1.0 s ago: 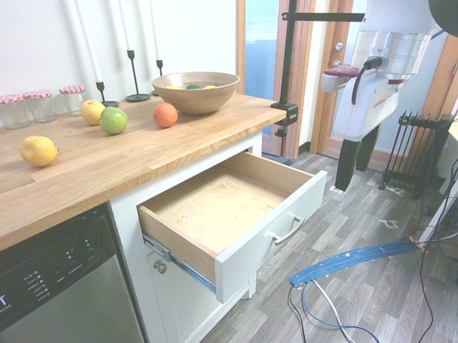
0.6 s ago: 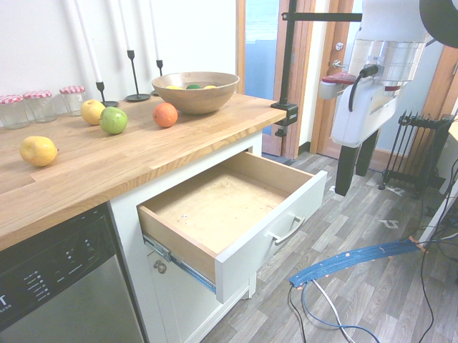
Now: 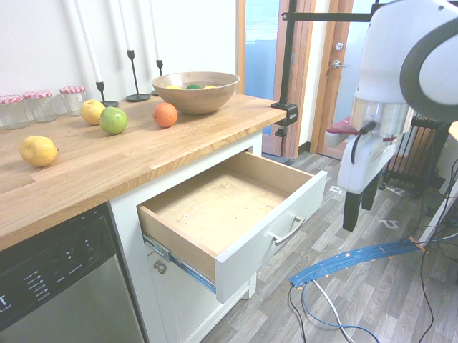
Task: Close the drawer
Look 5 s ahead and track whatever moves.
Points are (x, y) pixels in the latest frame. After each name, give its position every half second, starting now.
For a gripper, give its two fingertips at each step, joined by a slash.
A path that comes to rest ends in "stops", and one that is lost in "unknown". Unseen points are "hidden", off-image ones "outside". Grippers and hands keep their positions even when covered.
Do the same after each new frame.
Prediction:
white wooden drawer: (232, 216) (232, 216) (232, 216) (232, 216) (232, 216) (232, 216) (232, 216) (230, 215) (220, 209) (204, 200) (191, 192)
gripper: (364, 206)/(350, 224) (367, 237)/(355, 256) (350, 245)/(338, 264) (330, 239)/(318, 257) (321, 242)/(312, 258) (316, 245)/(310, 254) (312, 248)/(311, 250) (296, 247)/(296, 247) (275, 243)/(275, 243) (251, 232)/(251, 232) (235, 216)/(235, 216)

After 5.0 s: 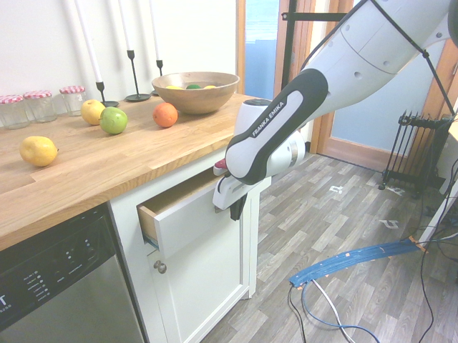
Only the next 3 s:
white wooden drawer: (191, 192) (183, 187) stops
gripper: (235, 216)/(235, 216) (226, 208)/(226, 208) (223, 209)/(223, 209) (223, 210)/(223, 210) (234, 211)/(234, 211) (269, 208)/(269, 208) (320, 211)/(319, 212)

